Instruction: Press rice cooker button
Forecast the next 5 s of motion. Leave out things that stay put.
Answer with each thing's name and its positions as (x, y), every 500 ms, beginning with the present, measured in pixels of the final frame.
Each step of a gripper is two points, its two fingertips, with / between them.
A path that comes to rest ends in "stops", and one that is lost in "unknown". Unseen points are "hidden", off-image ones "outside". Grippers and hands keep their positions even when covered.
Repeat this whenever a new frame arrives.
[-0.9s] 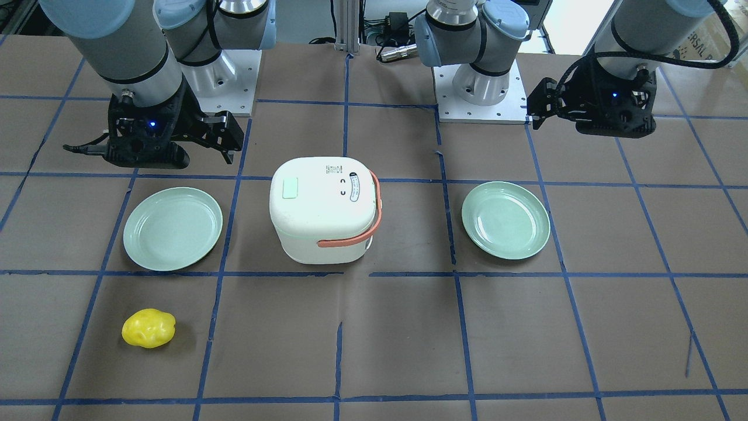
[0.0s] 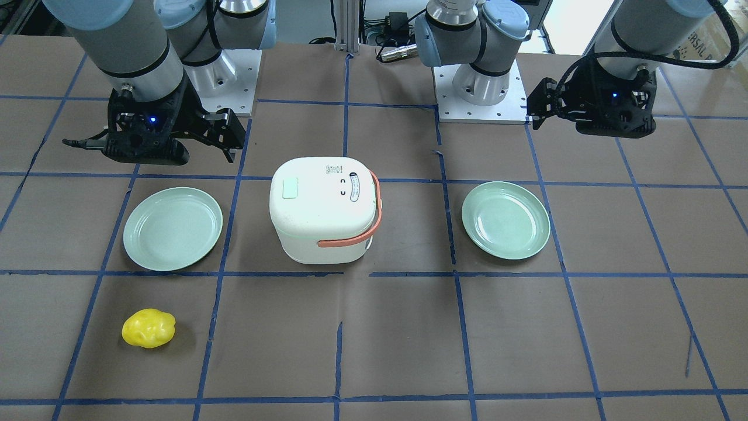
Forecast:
white rice cooker lid: (324, 194) (324, 194) (324, 194) (324, 194) (324, 194) (340, 183) (356, 172) (370, 163) stops
robot's right gripper: (230, 158)/(174, 155) (276, 155)/(223, 151) (300, 177)/(271, 175) (293, 186)/(293, 186) (292, 191)/(292, 191) (292, 192)/(291, 192) (284, 178)/(274, 177) (244, 168)/(188, 163) (212, 170)/(149, 166) (214, 172)/(153, 168) (216, 172)/(155, 169)

